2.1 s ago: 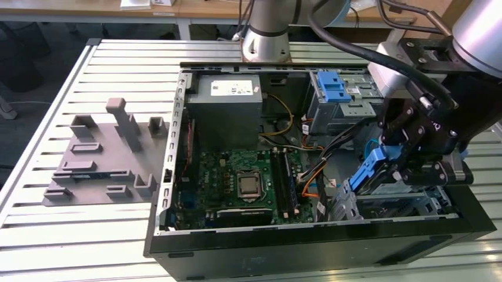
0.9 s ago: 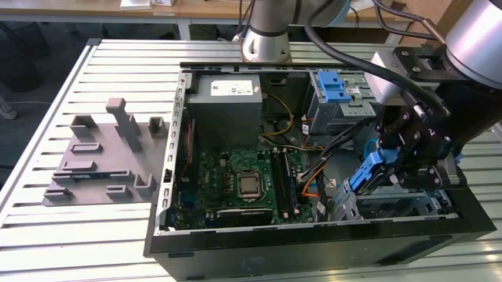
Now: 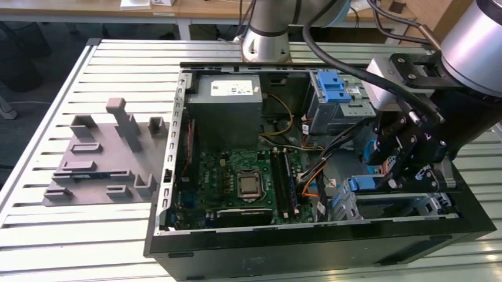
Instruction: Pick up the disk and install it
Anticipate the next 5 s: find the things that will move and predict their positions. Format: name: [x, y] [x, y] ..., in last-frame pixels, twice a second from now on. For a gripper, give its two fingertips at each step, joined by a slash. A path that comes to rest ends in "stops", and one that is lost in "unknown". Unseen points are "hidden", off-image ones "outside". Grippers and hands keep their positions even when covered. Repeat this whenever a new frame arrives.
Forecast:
gripper: [375, 164]/[384, 186] [374, 166]/[383, 187] [375, 173]/[379, 182] [377, 178]/[377, 179] [376, 179]/[377, 180] [376, 181]/[376, 181] [378, 181]/[378, 181] [384, 181]/[384, 181] [390, 180]/[390, 181] [394, 180]/[394, 181] [397, 180]/[397, 180]

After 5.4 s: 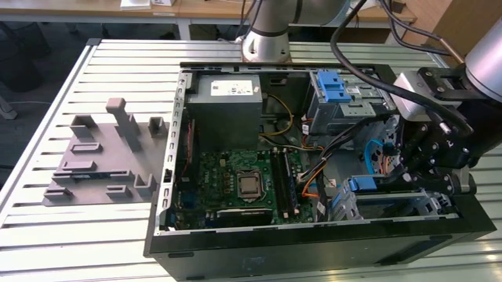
gripper: [398, 179]/[398, 179] [401, 176]/[401, 176] [403, 174]/[403, 174] [405, 171]/[406, 172] [409, 169]/[409, 169] [412, 167]/[412, 167] [416, 165]/[416, 166] [417, 163]/[417, 163] [417, 161]/[417, 161] [419, 159]/[419, 160] [419, 158]/[419, 158]

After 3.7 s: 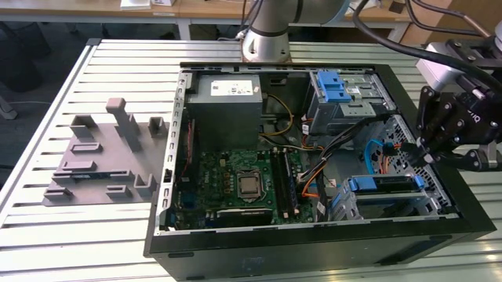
gripper: [417, 162]/[417, 162] [417, 161]/[418, 161] [419, 158]/[419, 159] [419, 157]/[419, 157] [419, 156]/[419, 156] [418, 154]/[419, 155] [418, 152]/[418, 152] [416, 148]/[416, 149] [416, 148]/[416, 148] stops

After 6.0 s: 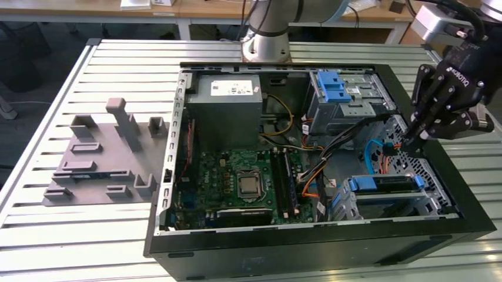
gripper: [411, 138]/[414, 145] [409, 140]/[413, 147] [408, 141]/[412, 148] [407, 142]/[411, 149] [406, 140]/[410, 148] [406, 140]/[410, 147] [406, 141]/[410, 148] [407, 143]/[410, 149] [407, 145]/[409, 148] stops

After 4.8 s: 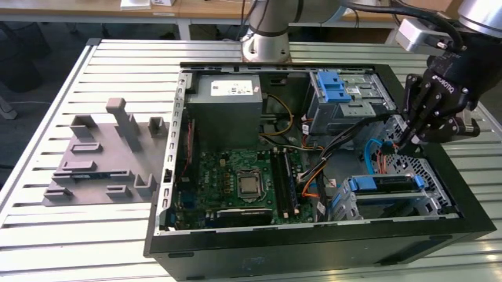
gripper: [405, 146]/[407, 149] [405, 148]/[407, 151] [403, 150]/[405, 153] [404, 154]/[406, 157] [406, 158]/[408, 161] [407, 159]/[409, 163] [404, 160]/[406, 164] [400, 158]/[402, 161] [402, 164]/[404, 168] stops

